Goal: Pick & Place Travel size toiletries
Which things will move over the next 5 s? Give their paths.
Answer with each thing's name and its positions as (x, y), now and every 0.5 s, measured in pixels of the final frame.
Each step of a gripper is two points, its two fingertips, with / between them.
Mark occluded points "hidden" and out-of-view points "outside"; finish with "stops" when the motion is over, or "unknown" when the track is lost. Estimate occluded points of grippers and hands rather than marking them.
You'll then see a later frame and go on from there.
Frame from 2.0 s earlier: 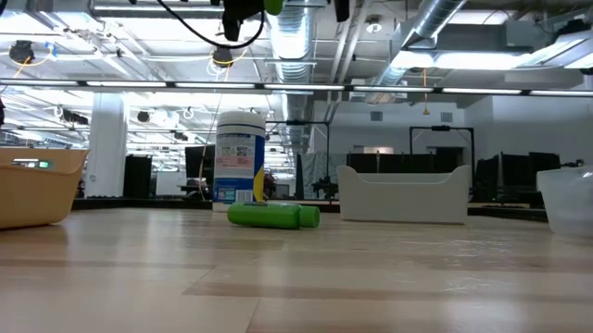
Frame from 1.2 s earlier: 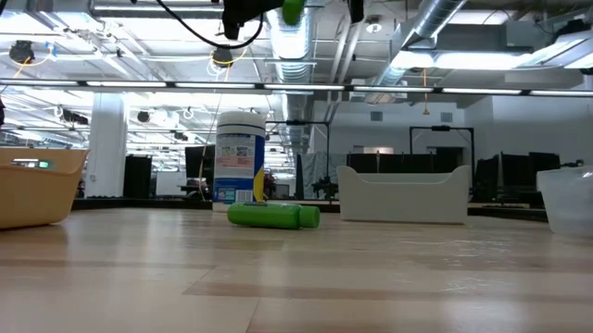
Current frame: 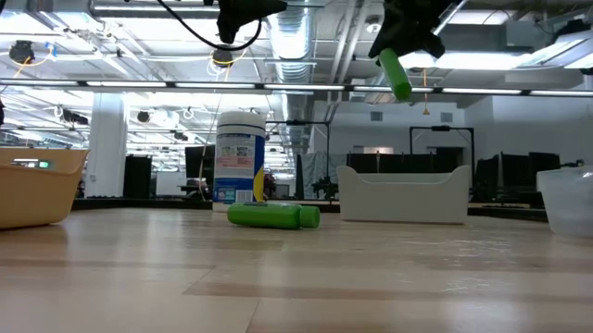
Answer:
small green bottle: (393, 69) (396, 70) (405, 75) (422, 84) (427, 85) (431, 87) (435, 89) (437, 90) (445, 108) (431, 146) (428, 177)
robot's left gripper: (287, 4)/outside (287, 2)/outside (288, 1)/outside (288, 2)/outside outside outside outside outside outside stops
robot's right gripper: (370, 59)/(376, 64) (373, 61)/(378, 66) (380, 67)/(385, 72) (395, 77)/(400, 81) (401, 80)/(406, 84) (404, 83)/(409, 87) (405, 83)/(411, 87) (406, 84)/(411, 87) (417, 103)/(422, 105) (395, 141)/(399, 141) (399, 183)/(401, 180)

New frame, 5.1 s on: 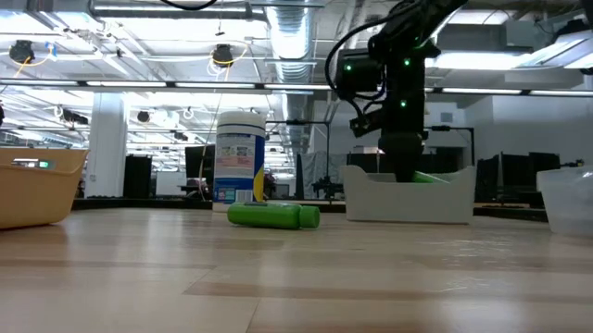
robot's right gripper: (401, 188)/(402, 185) (372, 148)/(380, 147) (324, 96)/(328, 109) (319, 130)/(326, 140) (320, 131)/(327, 141) (321, 131)/(328, 141) (321, 131)/(328, 141) (318, 130)/(327, 141) (318, 129)/(328, 140) (318, 128)/(328, 139) (319, 136)/(329, 147)

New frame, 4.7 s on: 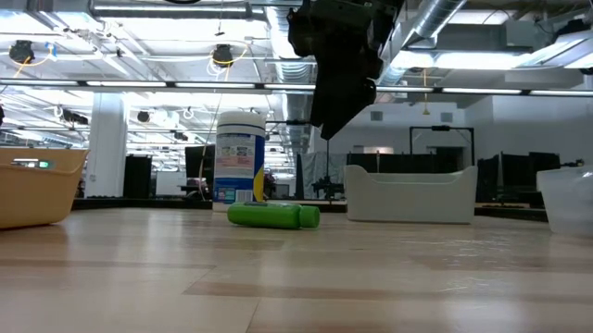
small green bottle: (273, 216) (273, 216) (273, 216) (273, 216) (289, 195) (314, 161) (340, 127) (375, 136) (416, 175) hidden hidden
robot's right gripper: (316, 127)/(326, 139) (318, 133)/(328, 145) (304, 159)/(316, 168) (301, 208)/(313, 209) (305, 240)/(316, 236) (318, 242)/(322, 241) (335, 139)/(339, 142) (428, 141)/(431, 141) (447, 180)/(449, 179) (444, 190)/(447, 187) (410, 87)/(419, 97)

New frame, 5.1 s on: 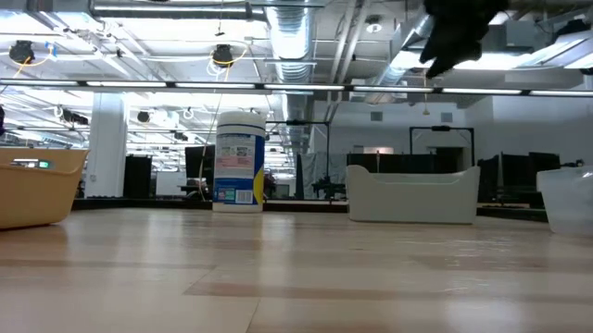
robot's left gripper: outside outside (144, 13)/outside (150, 47)/(119, 6) stops
robot's right gripper: (417, 70)/(425, 82) (459, 53)/(459, 54) (478, 48)/(478, 48) (461, 87)/(461, 87) stops

